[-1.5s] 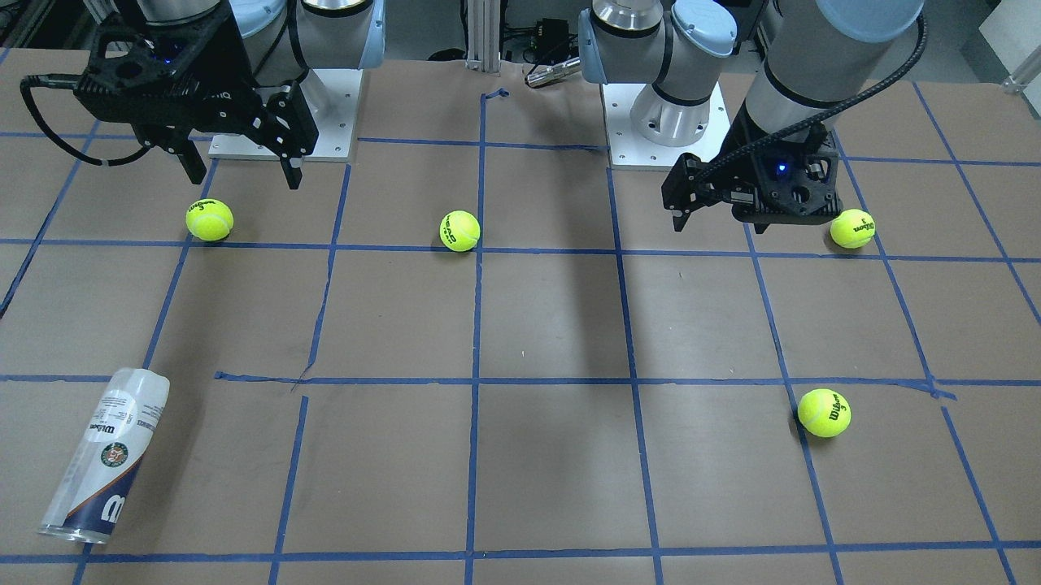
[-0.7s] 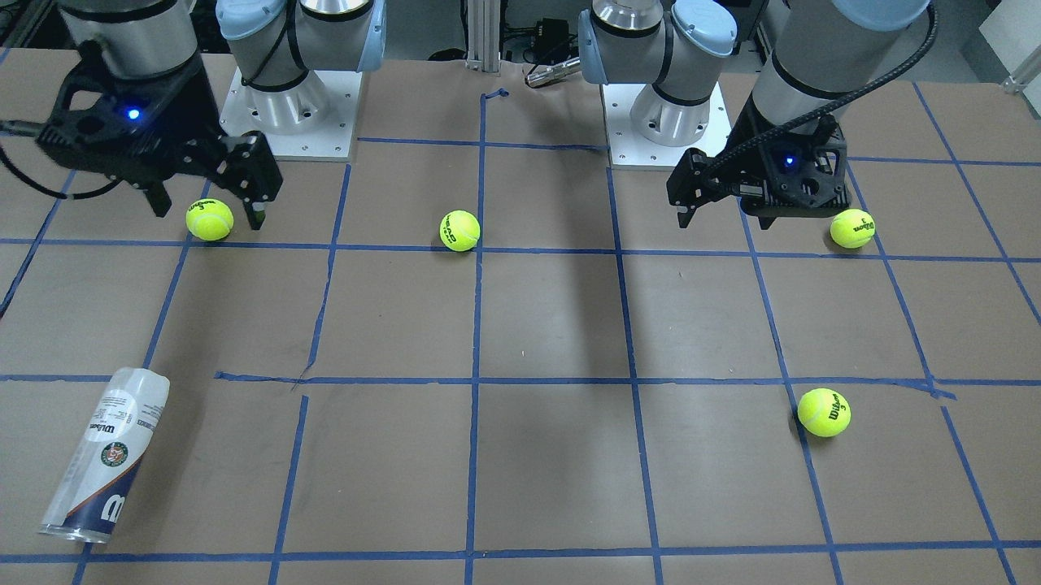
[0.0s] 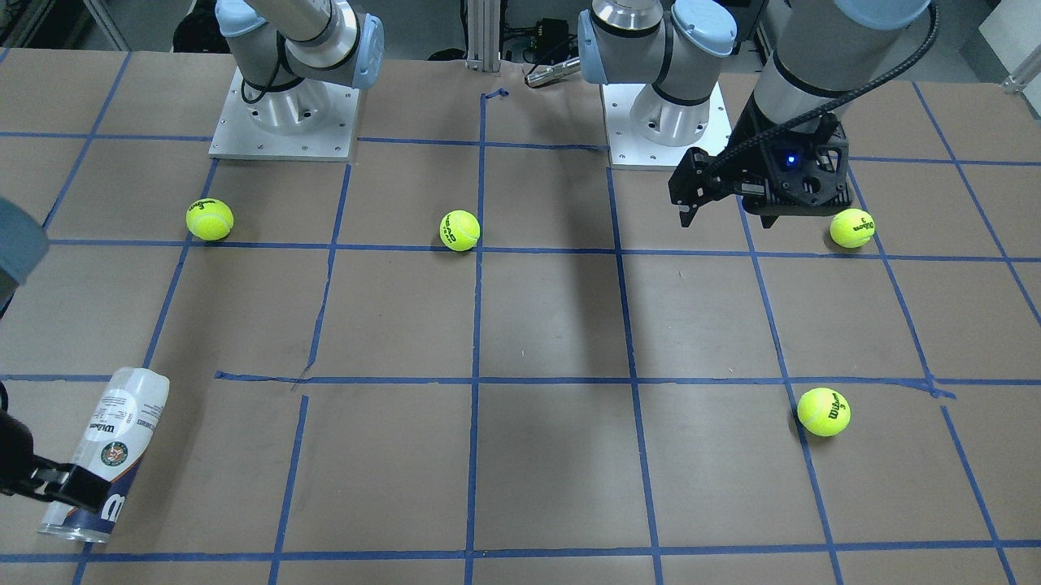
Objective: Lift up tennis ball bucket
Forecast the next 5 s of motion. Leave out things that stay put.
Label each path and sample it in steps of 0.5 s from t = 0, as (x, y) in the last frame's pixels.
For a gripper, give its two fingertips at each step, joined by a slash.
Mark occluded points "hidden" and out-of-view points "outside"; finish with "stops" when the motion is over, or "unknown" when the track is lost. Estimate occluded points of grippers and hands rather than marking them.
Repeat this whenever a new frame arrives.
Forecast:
clear tennis ball can with white and blue label: (107, 455) (107, 455) (107, 455) (123, 452) (192, 438) (262, 424) (344, 414) (443, 409) (481, 418) (504, 430) (510, 437)
robot's left gripper: (763, 227)/(690, 226) (763, 227)/(690, 226) (763, 228)/(690, 227) (763, 228)/(690, 227) (763, 228)/(690, 227) (763, 228)/(690, 227) (773, 229)/(699, 228) (788, 229)/(714, 230) stops
robot's right gripper: (100, 496)/(22, 480) (105, 544)/(37, 529) (114, 530)/(49, 516) (118, 518)/(56, 512) (118, 519)/(61, 521) (273, 490)/(216, 513) (426, 438)/(392, 479) (515, 391)/(513, 436) (555, 384)/(567, 425) (547, 388)/(549, 446) (477, 378)/(446, 446)

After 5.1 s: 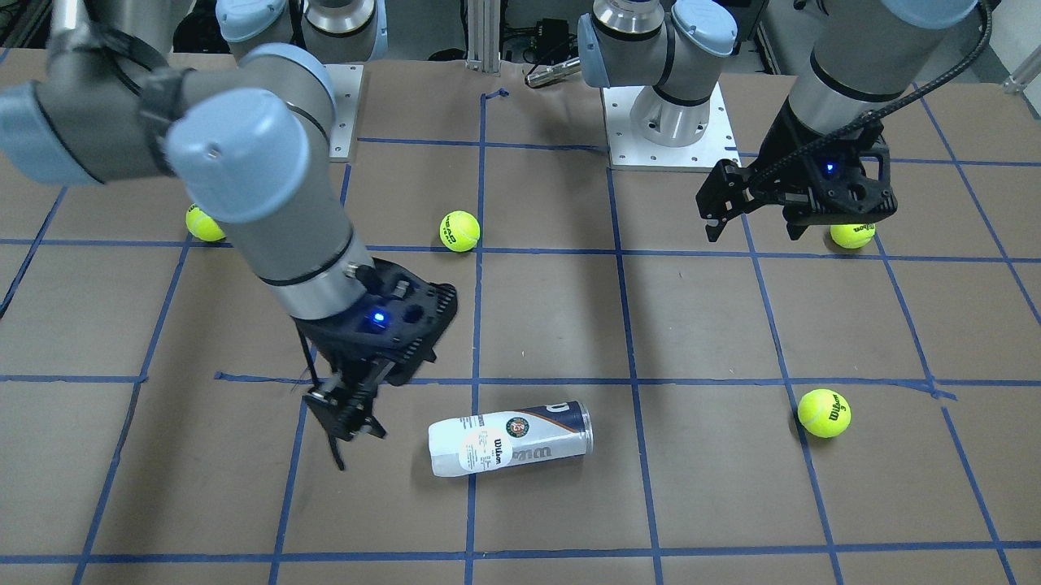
clear tennis ball can with white and blue label: (511, 439) (513, 451) (516, 472) (522, 507) (523, 514) (521, 507) (519, 500) (514, 498) (506, 499) (562, 500) (615, 497)
robot's left gripper: (789, 237)/(716, 239) (753, 274)/(684, 270) (692, 349)/(633, 343) (654, 430)/(604, 430) (653, 494)/(606, 500) (640, 512)/(597, 522) (614, 492)/(575, 506) (597, 486)/(560, 501) (568, 490)/(553, 497) (586, 505)/(582, 508) (635, 504)/(632, 506)
robot's right gripper: (435, 361)/(392, 430) (323, 238)/(247, 294) (278, 220)/(182, 236) (269, 219)/(176, 216) (269, 221)/(177, 217) (269, 221)/(177, 217) (268, 217)/(177, 214) stops

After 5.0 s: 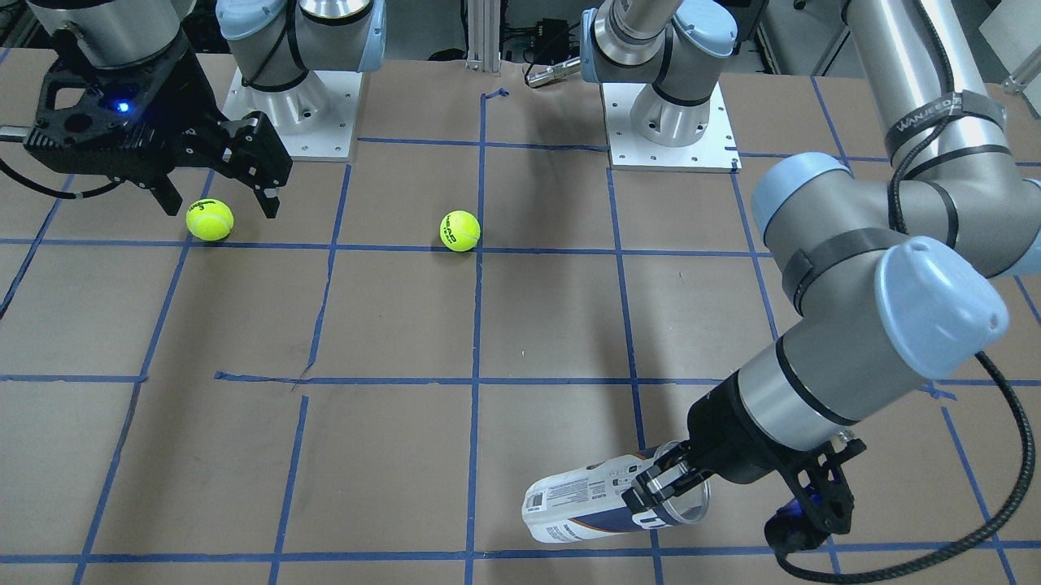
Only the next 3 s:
clear tennis ball can with white and blue label: (615, 497) (600, 474) (584, 450) (573, 432) stops
robot's left gripper: (635, 505)/(632, 507) (620, 467)/(616, 467) (589, 449)/(584, 449) (570, 442)/(563, 441) (587, 430)/(532, 424) (645, 372)/(560, 365) (773, 302)/(688, 299)

